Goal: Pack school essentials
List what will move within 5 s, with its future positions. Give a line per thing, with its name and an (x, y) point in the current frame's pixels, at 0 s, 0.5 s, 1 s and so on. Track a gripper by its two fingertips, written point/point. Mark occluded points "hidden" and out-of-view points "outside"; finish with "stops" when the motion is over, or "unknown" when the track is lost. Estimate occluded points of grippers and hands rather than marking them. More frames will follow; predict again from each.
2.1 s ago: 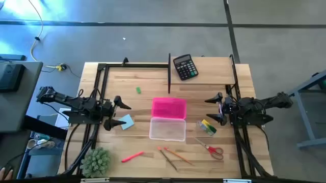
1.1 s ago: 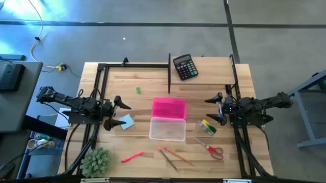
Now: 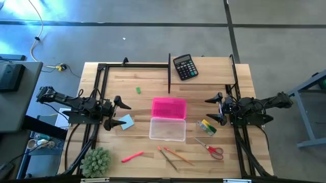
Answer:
robot's right gripper: (206, 114)/(205, 102) (206, 114)/(205, 102) (206, 114)/(205, 102) (206, 114)/(205, 102) (207, 113)/(204, 103) (207, 113)/(204, 102) (210, 105)/(208, 96) (206, 107)/(209, 99) (203, 118)/(210, 110) (202, 126)/(210, 118) (202, 130)/(211, 122)

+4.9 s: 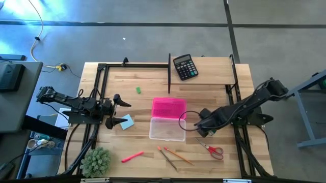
yellow and green crayon box: (207, 128) (207, 128) (207, 128) (204, 128) (192, 126) (180, 124) (176, 127) (175, 129) stops
robot's right gripper: (202, 130)/(211, 121) (203, 130)/(210, 123) (205, 128)/(208, 125) (203, 127)/(205, 126) (188, 120)/(189, 118) (179, 125)/(179, 122) (173, 131)/(173, 128) (173, 134)/(173, 131) (174, 133)/(174, 129) stops

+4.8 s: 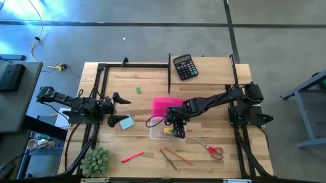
yellow and green crayon box: (174, 130) (174, 129) hidden hidden hidden (173, 124) (172, 123) (172, 122) (173, 121) (173, 121) hidden
robot's right gripper: (174, 131)/(174, 126) (173, 133)/(173, 128) (173, 134)/(174, 129) (174, 134)/(174, 129) (174, 133)/(174, 130) (172, 125)/(172, 123) (172, 125)/(172, 122) (173, 124)/(173, 121) (173, 125)/(173, 119) (172, 124)/(172, 118) (172, 114)/(173, 109)

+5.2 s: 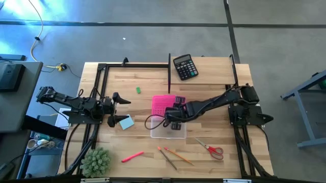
robot's left gripper: (131, 103)/(129, 116) (131, 103)/(129, 116) (131, 103)/(129, 116) (131, 103)/(129, 116) (131, 101)/(130, 114) (131, 101)/(130, 114) (131, 104)/(129, 118) (128, 94)/(129, 107) (124, 85)/(130, 97) (124, 78)/(134, 84) (128, 83)/(139, 85)
robot's right gripper: (172, 115)/(173, 109) (173, 117)/(174, 112) (173, 120)/(174, 115) (173, 123)/(173, 118) (172, 128)/(172, 122) (173, 127)/(173, 121) (165, 125)/(166, 120) (163, 115)/(165, 110) (166, 102)/(168, 97) (173, 89)/(175, 83) (177, 79)/(180, 74)

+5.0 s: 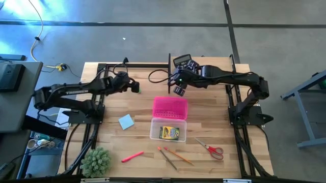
robot's left gripper: (128, 83)/(139, 85) (133, 88)/(143, 87) (134, 88)/(144, 87) (133, 92)/(143, 90) (132, 92)/(141, 91) (131, 91)/(139, 90) (130, 90)/(138, 91) (132, 91)/(137, 91) (134, 90)/(136, 91) (135, 91)/(137, 91) (137, 91)/(138, 92)
robot's right gripper: (177, 79)/(180, 74) (180, 81)/(183, 75) (182, 82)/(185, 77) (183, 82)/(185, 77) (183, 82)/(186, 77) (183, 82)/(186, 77) (183, 82)/(186, 77) (184, 83)/(187, 77) (184, 83)/(186, 77) (184, 83)/(186, 77) (187, 81)/(189, 75)

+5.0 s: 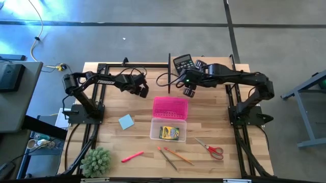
robot's left gripper: (137, 91)/(138, 92) (143, 92)/(144, 93) (154, 108)/(155, 110) (157, 119)/(157, 120) (157, 110)/(158, 113) (158, 105)/(158, 109) (157, 103)/(157, 108) (158, 97)/(158, 103) (153, 104)/(153, 109) (150, 118)/(149, 122) (148, 128)/(147, 132)
robot's right gripper: (187, 81)/(189, 75) (196, 75)/(199, 69) (200, 74)/(203, 69) (200, 74)/(203, 69) (198, 79)/(201, 74) (197, 81)/(200, 76) (196, 83)/(199, 78) (196, 81)/(199, 76) (199, 93)/(202, 89) (203, 112)/(206, 108) (208, 133)/(212, 129)

